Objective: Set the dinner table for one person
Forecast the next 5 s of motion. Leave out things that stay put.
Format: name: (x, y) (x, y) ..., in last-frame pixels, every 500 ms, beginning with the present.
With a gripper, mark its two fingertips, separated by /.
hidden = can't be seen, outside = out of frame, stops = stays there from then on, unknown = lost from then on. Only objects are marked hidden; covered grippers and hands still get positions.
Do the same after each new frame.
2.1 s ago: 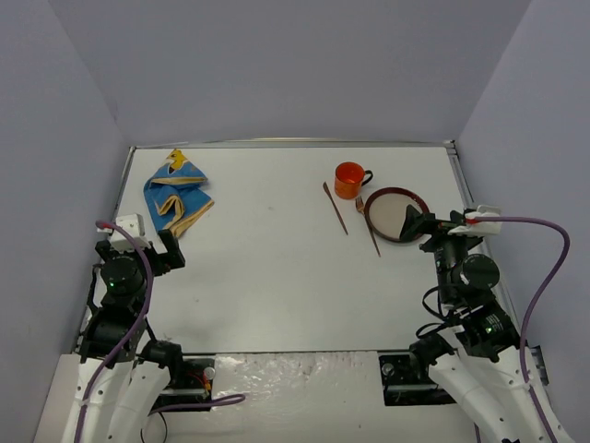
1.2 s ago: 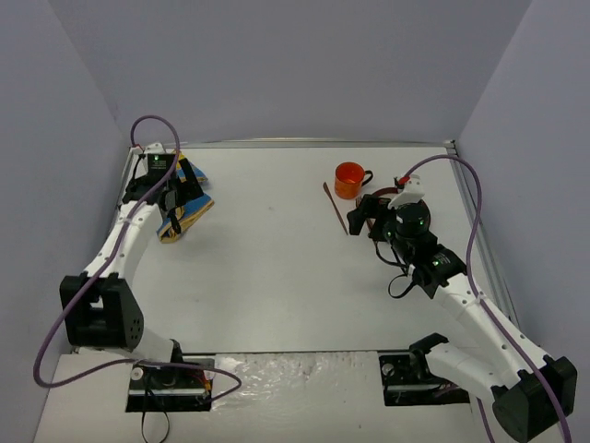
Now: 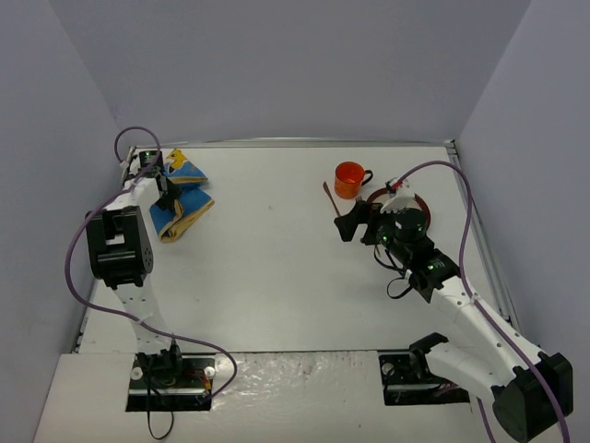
blue Pikachu placemat: (178, 195) (197, 202) (249, 225) (275, 245) (272, 251) stops
robot's left gripper: (173, 203)/(178, 198) (198, 150)/(198, 150) (210, 155)/(210, 155) (223, 292)/(233, 284) (195, 270)/(223, 256) (177, 264)/(202, 246) (202, 248)/(203, 248) (201, 243)/(226, 238) (172, 238)/(200, 224) (175, 234)/(199, 219) (189, 236)/(200, 229)
robot's right gripper: (336, 221)/(363, 220) (335, 221)/(363, 219) (337, 219)/(365, 217) (328, 227)/(355, 227) (323, 247)/(349, 249) (322, 240)/(349, 239) stops

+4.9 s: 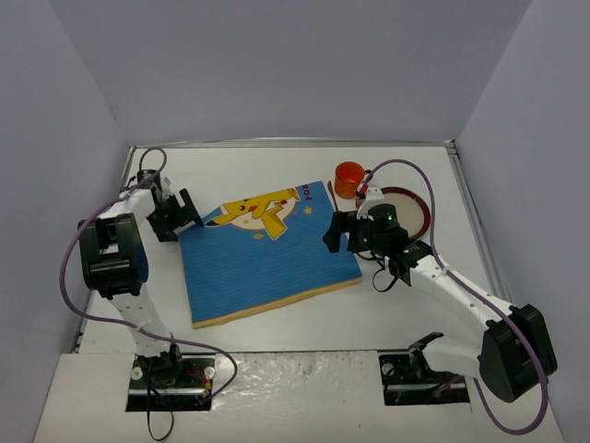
blue Pikachu placemat: (268, 255) (271, 255) (276, 257) (276, 257) (276, 257) (275, 257) (272, 254) (257, 255) (254, 255) (254, 251) (247, 244)
robot's left gripper: (183, 238)/(203, 225) (202, 229)/(202, 229) (209, 246)/(229, 247) (197, 234)/(220, 230) (215, 241)/(231, 238) (221, 242)/(227, 241) (209, 222)/(209, 222) (166, 213)/(171, 213) (157, 215)/(188, 209) (186, 252)/(211, 239) (176, 245)/(197, 229)
robot's right gripper: (324, 239)/(350, 235) (324, 239)/(350, 235) (324, 238)/(351, 235) (323, 239)/(350, 235) (324, 239)/(351, 235) (324, 239)/(351, 235) (324, 239)/(351, 235) (324, 240)/(351, 236) (302, 226)/(328, 221) (295, 236)/(319, 230) (278, 213)/(301, 204)

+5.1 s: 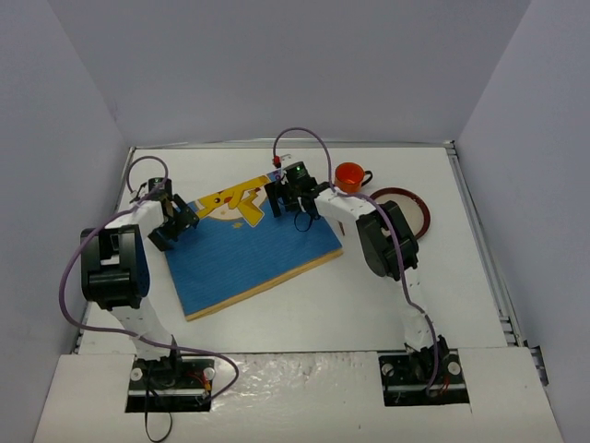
blue Pikachu placemat: (246, 243) (239, 237) stops
robot's left gripper: (174, 245)/(194, 228) (160, 245)/(182, 226) (185, 228)/(213, 217) (191, 251)/(219, 239) (192, 259)/(216, 242) (191, 255)/(215, 238) (163, 195)/(195, 186) (171, 236)/(204, 234) stops
robot's right gripper: (274, 209)/(297, 200) (265, 201)/(287, 191) (285, 199)/(310, 193) (302, 238)/(324, 234) (303, 230)/(324, 228) (304, 225)/(326, 222) (369, 163)/(398, 174) (414, 215)/(436, 237) (412, 232)/(424, 252) (409, 229)/(419, 245) (412, 228)/(417, 237)

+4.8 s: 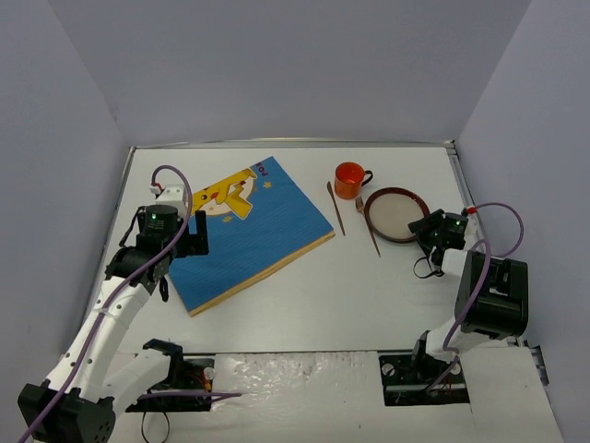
brown-rimmed plate: (397, 215) (396, 214) (393, 217) (371, 216) (328, 214) (270, 216) (247, 223) (240, 223) (236, 227) stops
robot's left gripper: (168, 239)/(203, 238) (172, 239)/(206, 239) (192, 238)/(223, 237) (229, 228)/(257, 223) (229, 218)/(259, 214) (156, 232)/(190, 223) (153, 245)/(187, 236) stops
robot's right gripper: (410, 227)/(418, 240) (416, 233)/(416, 234) (418, 233)/(419, 233) (414, 228)/(414, 229) (360, 225)/(361, 225) (297, 212)/(297, 212) (273, 219)/(273, 219) (266, 221)/(266, 221) (262, 226)/(263, 226) (255, 222)/(267, 228) (301, 184)/(324, 184)

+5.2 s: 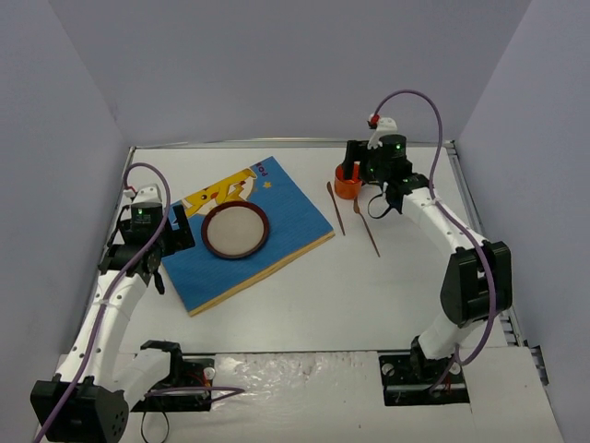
robot's right gripper: (342, 167)/(366, 165) (368, 177)/(386, 168) (368, 179)/(381, 166) (364, 183)/(375, 169) (364, 184)/(368, 179) (364, 195)/(368, 189) (365, 176)/(373, 163) (359, 189)/(363, 179) (356, 195)/(357, 192) stops

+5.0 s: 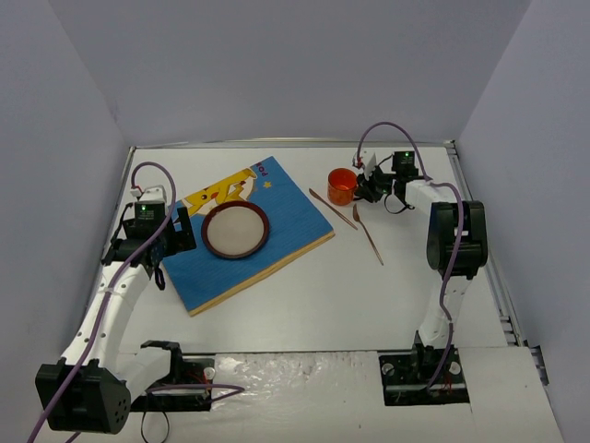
orange mug: (344, 186) (346, 189) (326, 167) (287, 152) (272, 158) (266, 166) stops
robot's right gripper: (354, 193)/(355, 191) (356, 194)/(357, 192) (336, 175)/(337, 173) (295, 159)/(296, 157) (280, 164)/(281, 162) (275, 172)/(276, 170) (276, 173)/(277, 171) (281, 177)/(291, 165) (329, 181)/(343, 171) (334, 207)/(344, 202) (334, 218)/(341, 214)

